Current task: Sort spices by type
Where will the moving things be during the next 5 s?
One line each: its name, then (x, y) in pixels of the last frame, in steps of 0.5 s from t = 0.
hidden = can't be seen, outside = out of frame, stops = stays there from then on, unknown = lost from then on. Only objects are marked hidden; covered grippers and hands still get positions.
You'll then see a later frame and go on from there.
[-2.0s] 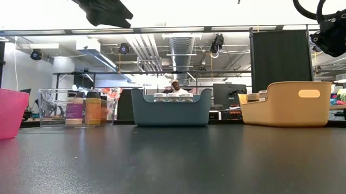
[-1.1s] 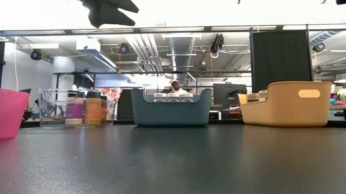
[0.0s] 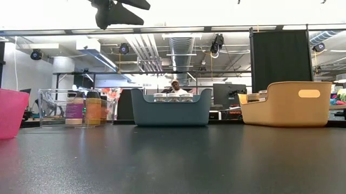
green-labeled spice jar: hidden hidden hidden (176, 3) (158, 4) (145, 2) (119, 1) (82, 2) (64, 2) (54, 2) (47, 1)

